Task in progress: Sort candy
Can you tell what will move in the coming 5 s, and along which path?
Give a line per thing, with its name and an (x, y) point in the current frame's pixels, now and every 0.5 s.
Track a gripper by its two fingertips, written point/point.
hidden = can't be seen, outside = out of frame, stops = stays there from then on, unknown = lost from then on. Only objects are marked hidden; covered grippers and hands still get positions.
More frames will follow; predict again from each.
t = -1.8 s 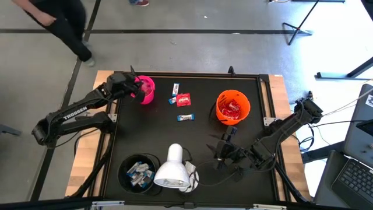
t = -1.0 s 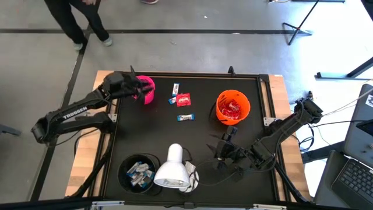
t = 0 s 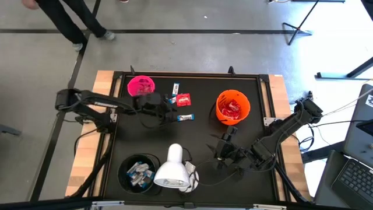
blue and white candy bar: (185, 117) (185, 117) (185, 117) (185, 117) (183, 114) (174, 112) (155, 131) (136, 166) (138, 176) stops
left gripper: (177, 110)/(176, 120) (179, 111)/(178, 121) (181, 113)/(180, 122) (181, 114)/(181, 120) (180, 113)/(180, 117) (171, 111)/(171, 115) (152, 129)/(151, 133) (134, 163)/(131, 167) (137, 167)/(131, 176) (147, 148)/(140, 158) (164, 107)/(163, 117)

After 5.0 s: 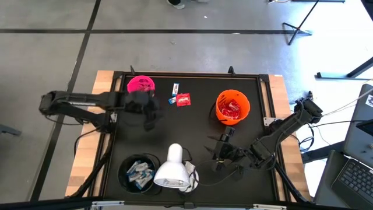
blue and white candy bar: (175, 99) (175, 99) hidden hidden hidden hidden hidden (156, 119) (135, 154) (135, 164) (135, 168)
left gripper: (164, 107)/(163, 117) (174, 100)/(173, 109) (174, 97)/(174, 106) (174, 98)/(174, 105) (174, 100)/(175, 105) (175, 102)/(176, 106) (173, 106)/(174, 110) (154, 118)/(154, 122) (134, 153)/(132, 156) (134, 164)/(132, 168) (137, 166)/(131, 175)

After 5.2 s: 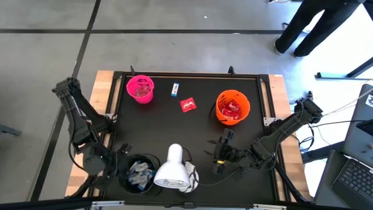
left gripper: (138, 165)/(131, 176) (145, 136)/(142, 145) (161, 111)/(158, 119) (174, 101)/(168, 108) (180, 98)/(173, 104) (182, 95)/(175, 100) (181, 91)/(172, 95) (180, 90)/(172, 93) (179, 90)/(173, 91) (178, 90)/(174, 91) (180, 93)/(176, 93)
right gripper: (203, 151)/(206, 141) (201, 153)/(204, 143) (199, 156)/(201, 146) stops

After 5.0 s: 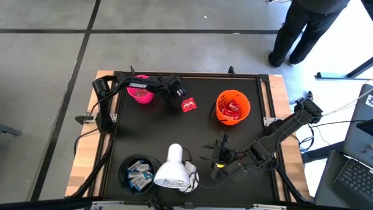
blue and white candy bar: (178, 93) (177, 98) (156, 110) (139, 142) (140, 142) (140, 142) (140, 142) (140, 142) (140, 142) hidden hidden
left gripper: (180, 93)/(176, 93) (178, 97)/(175, 100) (153, 109)/(152, 113) (129, 128)/(128, 131) (136, 128)/(131, 133) (142, 128)/(135, 135) (143, 133)/(136, 140) (145, 138)/(137, 144) (146, 141)/(139, 147) (146, 141)/(141, 147) (147, 142)/(143, 148)
right gripper: (199, 156)/(201, 146) (199, 156)/(201, 146) (199, 156)/(201, 146) (199, 156)/(201, 146) (201, 157)/(203, 148) (203, 159)/(204, 149) (207, 156)/(208, 146) (212, 153)/(213, 143) (214, 153)/(214, 142) (211, 155)/(212, 144) (209, 156)/(210, 146)

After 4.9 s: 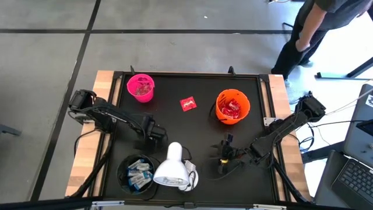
blue and white candy bar: hidden hidden (146, 143) (134, 170) (133, 174) (136, 172) stops
left gripper: (147, 142)/(142, 148) (148, 143)/(145, 148) (147, 142)/(144, 145) (135, 168)/(132, 171) (137, 157)/(133, 162) (142, 134)/(138, 143) (147, 115)/(146, 127) (156, 117)/(155, 127) (158, 118)/(157, 128) stops
right gripper: (209, 156)/(210, 146) (209, 156)/(210, 146) (209, 156)/(210, 146) (209, 156)/(210, 146) (205, 140)/(205, 130) (199, 119)/(199, 110) (191, 109)/(191, 99) (187, 110)/(187, 100) (186, 110)/(186, 100) (185, 109)/(185, 102) (182, 107)/(183, 103)

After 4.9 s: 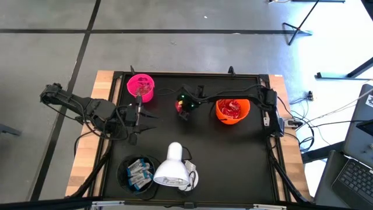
red candy packet: (182, 105) (182, 102) (187, 101) (206, 107) (220, 107) (232, 106) stops
left gripper: (159, 118)/(157, 128) (160, 119)/(157, 128) (161, 120)/(158, 128) (161, 120)/(158, 128) (160, 118)/(157, 127) (158, 117)/(157, 126) (158, 116)/(157, 126) (157, 115)/(155, 125) (153, 108)/(145, 119) (156, 100)/(153, 109) (157, 94)/(157, 102)
right gripper: (182, 107)/(182, 104) (182, 104)/(183, 101) (188, 104)/(188, 100) (207, 109)/(207, 106) (220, 109)/(220, 106) (230, 109)/(231, 105) (231, 110)/(232, 103) (231, 112)/(232, 102) (233, 114)/(234, 106) (236, 116)/(236, 112) (238, 115)/(238, 112)

